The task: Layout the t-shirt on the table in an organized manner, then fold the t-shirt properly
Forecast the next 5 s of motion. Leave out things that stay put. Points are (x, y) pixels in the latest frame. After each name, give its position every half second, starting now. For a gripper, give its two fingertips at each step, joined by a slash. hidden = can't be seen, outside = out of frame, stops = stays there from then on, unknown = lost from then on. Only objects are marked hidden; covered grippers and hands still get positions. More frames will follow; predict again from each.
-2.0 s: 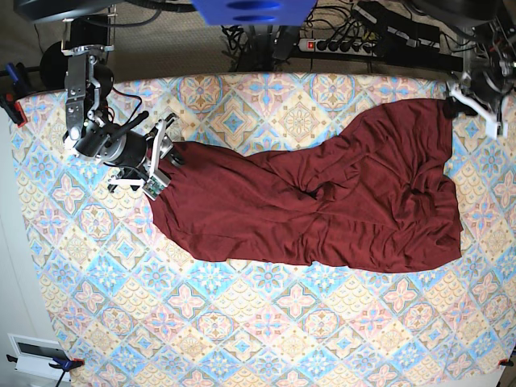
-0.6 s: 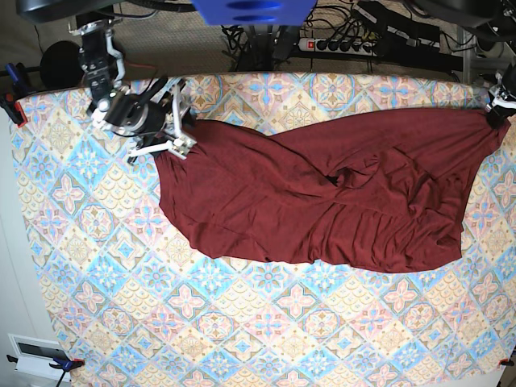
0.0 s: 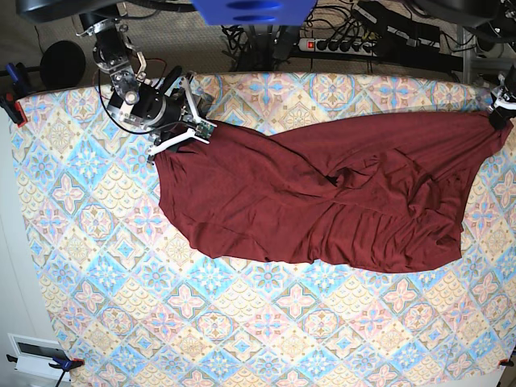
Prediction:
maroon t-shirt: (329, 191) (328, 192) (328, 192) (323, 183) (317, 184) (312, 188) (306, 200) stops
robot's left gripper: (494, 128)/(494, 128) (496, 129)/(496, 129) (497, 133)/(496, 134) (504, 134)/(504, 134) (493, 133)/(492, 133) (488, 148)/(488, 149) (466, 176)/(466, 176) (459, 178)/(453, 182) (485, 174)/(473, 184) (472, 246)/(458, 256) (451, 264)/(438, 276)
robot's right gripper: (195, 122)/(187, 138) (181, 125)/(175, 135) (183, 121)/(175, 135) (150, 132)/(149, 132) (120, 132)/(120, 133) (118, 139)/(117, 139) (110, 154)/(110, 154) (114, 164)/(114, 165) (115, 177)/(106, 186) (115, 214)/(105, 221) (123, 220)/(113, 228)

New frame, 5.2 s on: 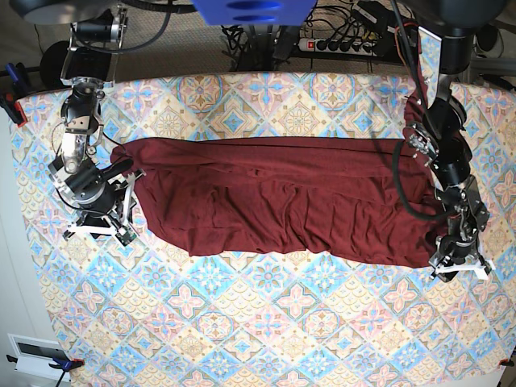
robot's left gripper: (455, 266)/(442, 280) (462, 256)/(450, 269) (451, 244)/(439, 258) (488, 188)/(475, 201) (464, 118)/(457, 134) (450, 140)/(443, 155) (429, 159)/(428, 161) (433, 157)/(433, 159) (433, 157)/(432, 158) (433, 157)/(432, 158) (434, 151)/(433, 152)
robot's right gripper: (123, 220)/(112, 228) (123, 221)/(113, 228) (121, 216)/(111, 224) (134, 197)/(124, 205) (138, 180)/(128, 188) (141, 169)/(131, 178) (115, 150)/(104, 156) (125, 132)/(109, 135) (143, 144)/(128, 145) (145, 150)/(132, 150) (131, 150)/(130, 150)

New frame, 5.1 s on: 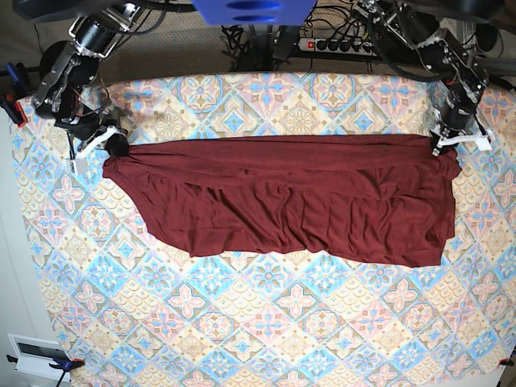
maroon t-shirt: (298, 196) (295, 180) (295, 174) (297, 175) (298, 174) (298, 173) (298, 173) (298, 173) (298, 173) (292, 165) (289, 155)
robot's left gripper: (437, 147)/(436, 148) (439, 126)/(438, 127) (453, 119)/(452, 121) (452, 135)/(451, 136) (450, 134)/(447, 141) (451, 132)/(447, 141) (451, 132)/(447, 141) (451, 132)/(447, 141) (451, 132)/(447, 140) (450, 123)/(449, 124) (453, 103)/(452, 104)
robot's right gripper: (126, 148)/(125, 148) (125, 129)/(125, 129) (120, 119)/(119, 119) (116, 147)/(115, 147) (120, 136)/(111, 136) (122, 137)/(110, 137) (130, 120)/(119, 121) (133, 130)/(123, 128) (134, 146)/(125, 144) (110, 124)/(109, 124) (109, 101)/(108, 100)

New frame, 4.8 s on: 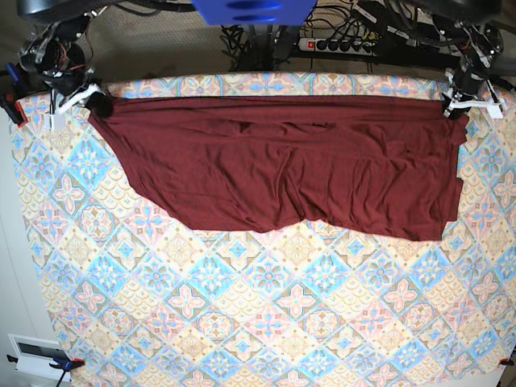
maroon t-shirt: (289, 160) (289, 147) (289, 154) (288, 154) stops
robot's left gripper: (451, 112)/(450, 114) (456, 108)/(455, 109) (453, 116)/(449, 124) (466, 99)/(461, 112) (497, 148)/(491, 161) (473, 214)/(462, 226) (444, 228)/(433, 240) (424, 234)/(420, 237) (424, 239)/(423, 239) (466, 209)/(465, 209) (463, 192)/(462, 192)
robot's right gripper: (108, 111)/(108, 111) (109, 97)/(108, 97) (107, 115)/(106, 115) (98, 109)/(89, 106) (91, 121)/(81, 121) (105, 164)/(93, 166) (107, 171)/(95, 174) (114, 192)/(102, 196) (135, 223)/(124, 230) (157, 208)/(147, 215) (171, 204)/(162, 210)

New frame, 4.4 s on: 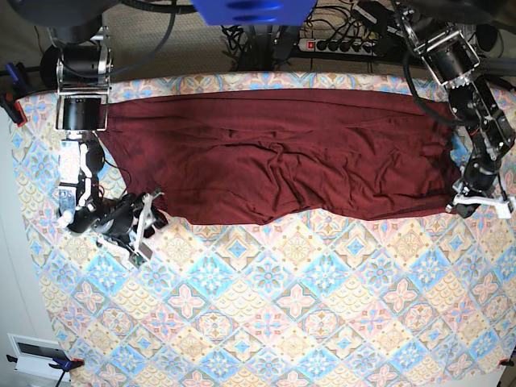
robot's left gripper: (461, 217)/(460, 218) (462, 193)/(462, 193) (469, 204)/(466, 206) (463, 191)/(452, 200) (444, 198)/(432, 206) (442, 208)/(442, 208) (456, 217)/(456, 217) (489, 189)/(489, 189) (487, 174)/(486, 175) (463, 165)/(463, 165) (456, 151)/(455, 152)
robot's right gripper: (160, 221)/(150, 229) (170, 205)/(160, 211) (162, 206)/(162, 206) (163, 205)/(162, 205) (163, 205)/(163, 205) (163, 206)/(162, 207) (142, 213)/(141, 213) (117, 193)/(116, 193) (119, 180)/(118, 181) (121, 167)/(120, 168) (119, 148)/(118, 148)

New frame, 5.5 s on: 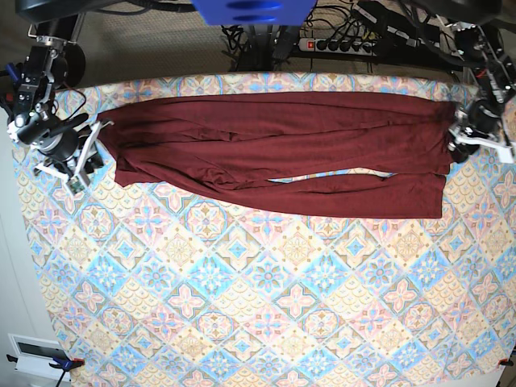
maroon t-shirt: (290, 149) (290, 149) (290, 149) (288, 148) (285, 146) (281, 145) stops
robot's left gripper: (467, 154)/(456, 163) (465, 197)/(452, 207) (441, 202)/(428, 212) (414, 205)/(413, 205) (436, 208)/(435, 208) (502, 164)/(502, 164) (471, 151)/(466, 153) (465, 144)/(460, 147) (464, 143)/(459, 147) (466, 149)/(460, 152) (465, 149)/(460, 152)
robot's right gripper: (99, 160)/(92, 164) (111, 158)/(104, 162) (108, 159)/(102, 163) (104, 171)/(98, 175) (105, 171)/(98, 175) (135, 169)/(129, 174) (228, 185)/(222, 193) (234, 214)/(224, 226) (242, 198)/(233, 209) (255, 186)/(247, 198) (247, 205)/(239, 216)

